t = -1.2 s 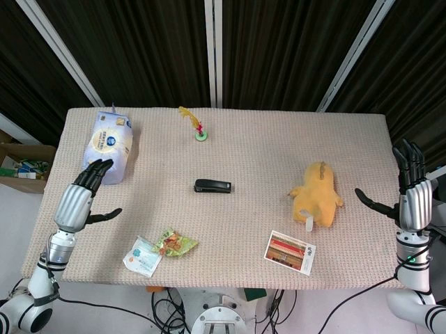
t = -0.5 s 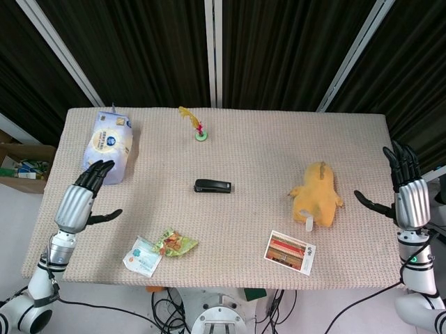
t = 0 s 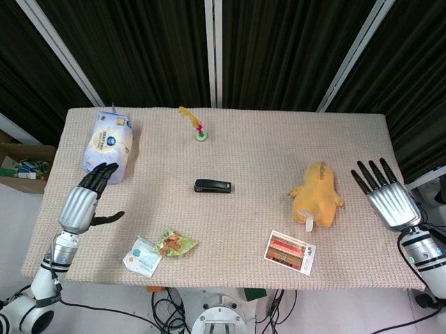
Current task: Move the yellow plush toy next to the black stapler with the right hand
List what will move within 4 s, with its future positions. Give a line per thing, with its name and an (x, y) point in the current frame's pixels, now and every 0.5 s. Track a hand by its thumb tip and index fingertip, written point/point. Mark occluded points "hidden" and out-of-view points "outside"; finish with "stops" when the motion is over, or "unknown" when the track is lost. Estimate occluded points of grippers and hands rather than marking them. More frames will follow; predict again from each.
yellow plush toy: (316, 197) (315, 196) (312, 195) (311, 193) (298, 185) (272, 181) (261, 189) (260, 187) (263, 189)
left robot hand: (124, 212)/(118, 166) (123, 212)/(117, 166) (121, 211)/(114, 165) (116, 211)/(108, 165) (103, 215)/(91, 169) (80, 228)/(65, 183) (57, 242)/(40, 197) (59, 242)/(43, 197) (64, 244)/(52, 198)
right robot hand: (373, 206)/(352, 170) (337, 216)/(315, 188) (318, 217)/(296, 191) (313, 213)/(295, 189) (300, 205)/(284, 183) (276, 202)/(258, 182) (270, 208)/(248, 191) (298, 215)/(277, 183) (372, 233)/(383, 188)

